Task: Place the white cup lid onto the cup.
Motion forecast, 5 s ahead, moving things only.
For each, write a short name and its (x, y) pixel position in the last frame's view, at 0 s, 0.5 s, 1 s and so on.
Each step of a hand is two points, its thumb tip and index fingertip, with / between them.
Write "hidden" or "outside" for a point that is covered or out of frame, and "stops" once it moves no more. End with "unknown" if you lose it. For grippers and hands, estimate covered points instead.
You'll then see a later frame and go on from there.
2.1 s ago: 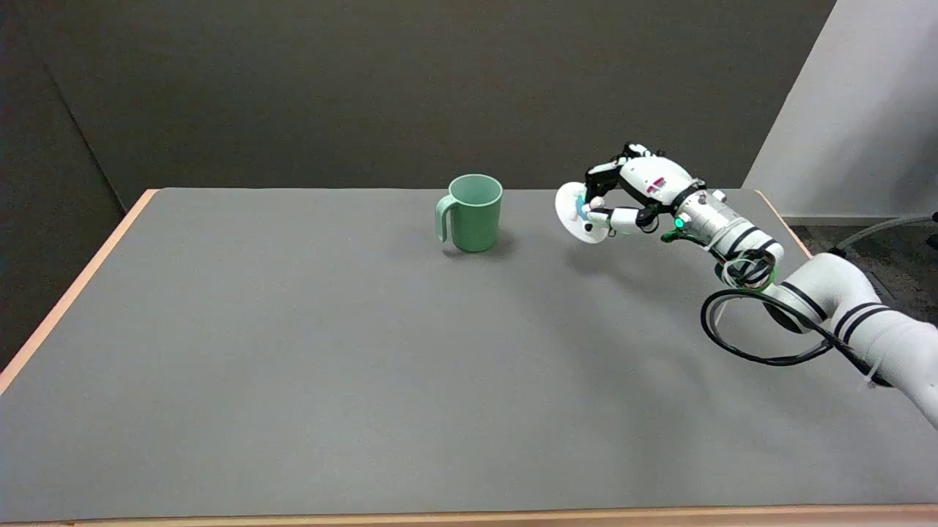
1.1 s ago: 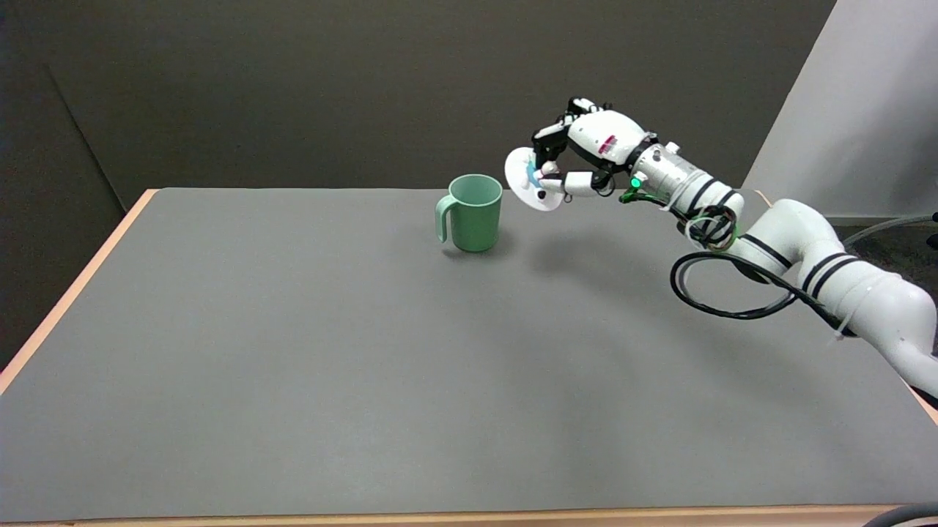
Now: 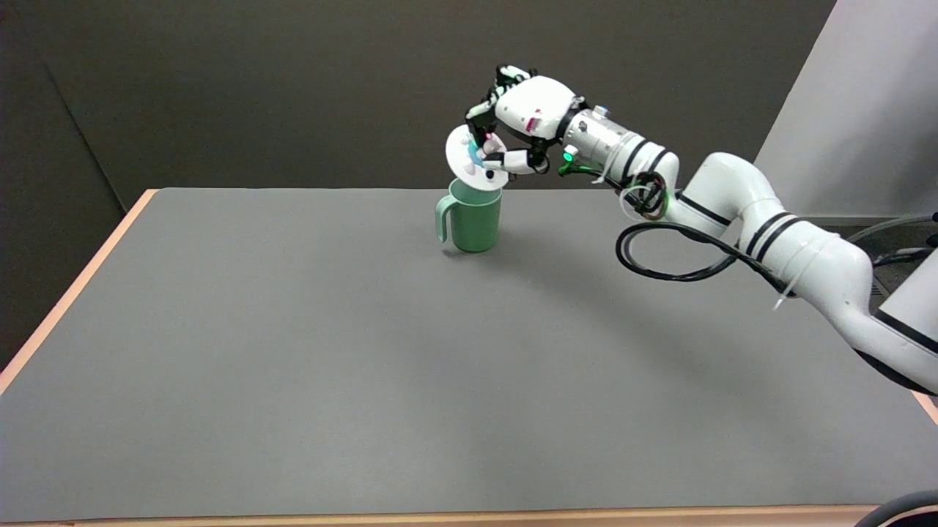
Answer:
white cup lid: (476, 157) (465, 169) (471, 199) stops
white five-fingered robot hand: (482, 161)/(478, 145) (468, 158)/(461, 141) (465, 151)/(454, 132) (479, 144)/(470, 125) (489, 146)/(480, 127) (498, 147)/(489, 126) (516, 136)/(509, 106) (535, 125)/(528, 85) (549, 120)/(542, 74) (544, 140)/(532, 98) (531, 156)/(514, 119)

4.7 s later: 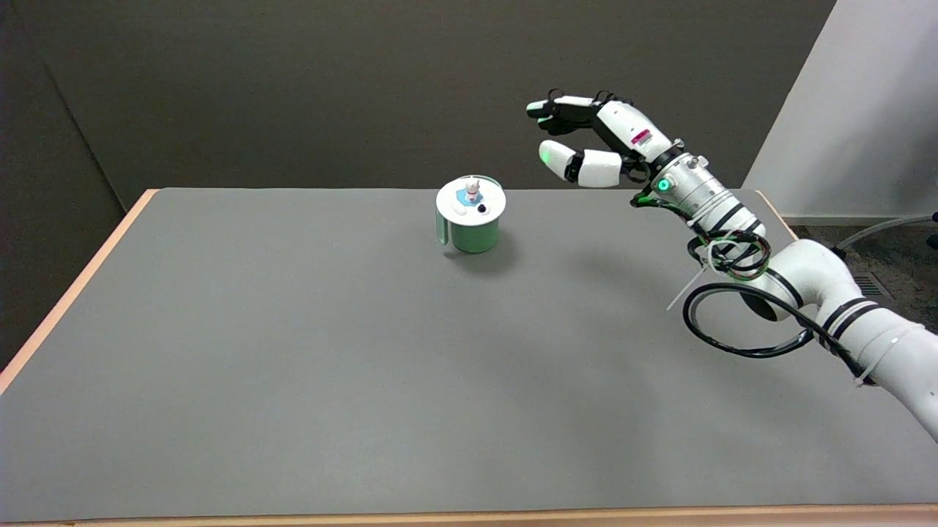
white five-fingered robot hand: (542, 148)/(528, 108) (524, 161)/(506, 127) (505, 173)/(488, 140) (486, 179)/(472, 147) (473, 180)/(463, 150) (471, 180)/(463, 152) (469, 183)/(459, 156) (467, 186)/(456, 162) (469, 189)/(458, 167) (469, 193)/(466, 173) (466, 195)/(473, 179)

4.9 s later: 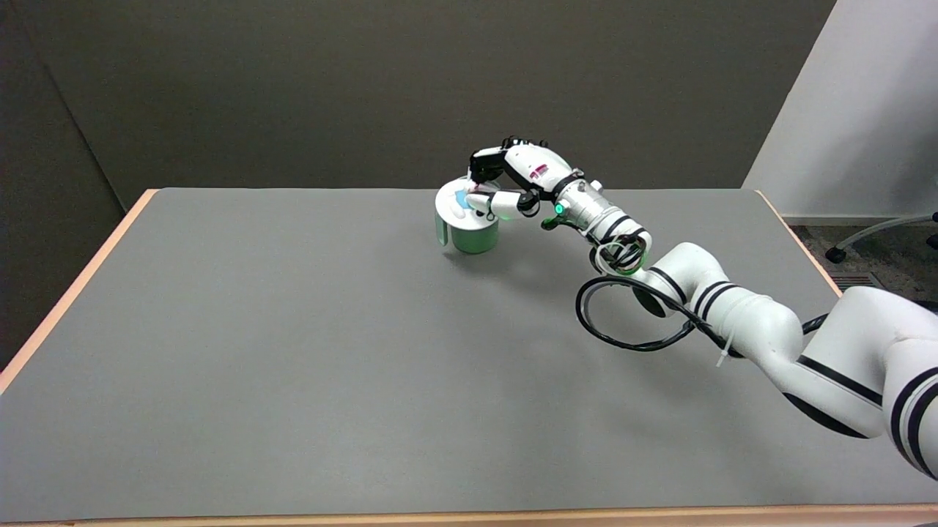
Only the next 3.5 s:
white five-fingered robot hand: (466, 196)/(473, 180) (465, 190)/(472, 174) (465, 185)/(471, 169) (468, 180)/(474, 164) (471, 179)/(476, 163) (471, 182)/(475, 162) (474, 174)/(470, 136) (487, 170)/(481, 119)

